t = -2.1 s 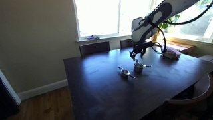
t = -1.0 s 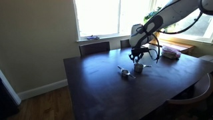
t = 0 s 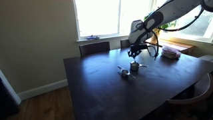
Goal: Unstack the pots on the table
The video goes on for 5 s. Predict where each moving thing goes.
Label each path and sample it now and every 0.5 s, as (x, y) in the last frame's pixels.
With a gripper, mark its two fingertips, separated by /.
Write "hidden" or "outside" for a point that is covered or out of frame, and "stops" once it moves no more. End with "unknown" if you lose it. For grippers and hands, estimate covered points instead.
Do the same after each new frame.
gripper: (134, 59)/(134, 59) (133, 54)/(133, 54) (133, 54)/(130, 55) (135, 55)/(128, 56) (134, 57)/(129, 58) (132, 58)/(132, 58) (133, 58)/(131, 58) (135, 56)/(129, 58) (135, 57)/(127, 60) (135, 56)/(127, 59) (133, 58)/(127, 62)

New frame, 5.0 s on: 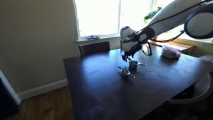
large steel pot: (135, 65) (135, 65) (134, 65) (134, 64) (133, 64) (131, 63) stops
medium steel pot: (133, 62) (132, 62) (132, 62) (131, 61) (130, 60) (127, 56) (127, 57) (129, 59) (130, 62) (137, 66) (142, 70)
gripper: (133, 58)/(127, 62) (131, 59)/(127, 62) (129, 59)/(129, 60) (128, 59)/(128, 59) (126, 55)/(126, 55) (124, 51)/(124, 52) (122, 49)/(121, 49) (119, 52)/(119, 53) (125, 57)/(124, 58) (131, 63)/(130, 63) (133, 69)/(132, 71)

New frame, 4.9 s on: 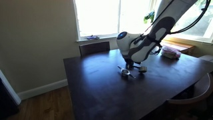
medium steel pot: (141, 69) (143, 73) stops
gripper: (132, 68)/(132, 69) (136, 69)/(135, 74) (139, 59)/(135, 67) (136, 57)/(130, 63) (132, 61)/(126, 65) (130, 63)/(126, 66) (130, 67)/(126, 70) (129, 70)/(128, 71) (127, 69)/(127, 69) (126, 67)/(126, 67) (127, 66)/(125, 69)

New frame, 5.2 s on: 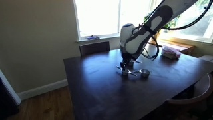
smallest steel pot: (124, 70) (124, 70) (124, 70) (124, 70) (124, 70) (124, 70) (124, 70) (124, 70) (124, 70) (124, 67) (126, 63)
gripper: (128, 66)/(124, 70) (127, 69)/(126, 71) (127, 70)/(126, 71) (128, 67)/(125, 71) (129, 65)/(125, 71) (126, 62)/(120, 66) (124, 65)/(118, 69) (122, 68)/(119, 71) (121, 69)/(119, 70) (121, 66)/(119, 68) (122, 59)/(120, 61)

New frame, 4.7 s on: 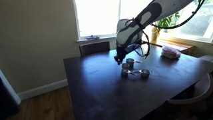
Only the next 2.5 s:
smallest steel pot: (124, 66) (127, 60) (131, 62) (131, 67) stops
gripper: (121, 63)/(119, 65) (123, 57)/(121, 58) (129, 59)/(127, 60) (129, 66)/(127, 67) (130, 63)/(126, 66) (131, 53)/(126, 58)

